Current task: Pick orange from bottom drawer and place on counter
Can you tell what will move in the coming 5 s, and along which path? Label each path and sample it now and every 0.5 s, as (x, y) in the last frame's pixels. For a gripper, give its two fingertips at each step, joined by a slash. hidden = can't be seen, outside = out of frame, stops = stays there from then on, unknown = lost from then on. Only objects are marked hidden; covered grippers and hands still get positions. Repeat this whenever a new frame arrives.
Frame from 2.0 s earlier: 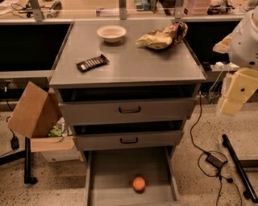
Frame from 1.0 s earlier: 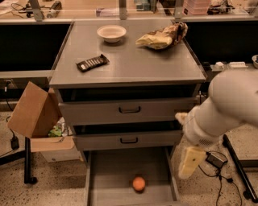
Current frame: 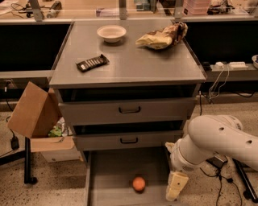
robot gripper: (166, 144)/(169, 199) (161, 154)/(166, 203) (154, 162)/(160, 204) (148, 164)/(152, 204) (145, 166)/(149, 204) (144, 166)/(147, 204) (142, 167)/(145, 202) (140, 169)/(143, 200) (138, 173)/(140, 198) (137, 177)/(138, 195) (138, 176)/(138, 194)

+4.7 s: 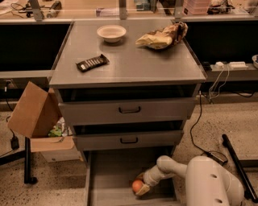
orange: (138, 186) (140, 183) (145, 178) (148, 174) (143, 172) (139, 169) (136, 169) (135, 166) (138, 150) (149, 122) (160, 103)
robot gripper: (136, 178)/(137, 195) (138, 174)/(139, 192) (142, 169)/(143, 187) (144, 164)/(145, 184) (138, 161)/(141, 183) (133, 158)/(138, 182) (129, 157)/(135, 183) (127, 154)/(135, 180) (131, 138)/(137, 165) (142, 109)/(146, 137) (154, 88)/(155, 118)

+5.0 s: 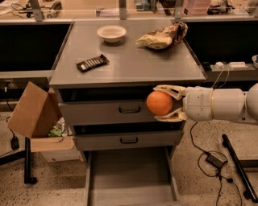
orange: (160, 103) (158, 90) (154, 72) (150, 57) (148, 51) (147, 52) (150, 56) (151, 57) (153, 57) stops
robot gripper: (154, 88)/(155, 118) (153, 76)/(152, 105) (151, 58)/(150, 86) (147, 44)/(146, 71) (143, 38)/(141, 62) (144, 40)/(141, 62) (149, 45)/(143, 65) (151, 46)/(144, 65) (154, 47)/(146, 65) (159, 44)/(147, 69) (164, 40)/(148, 72)

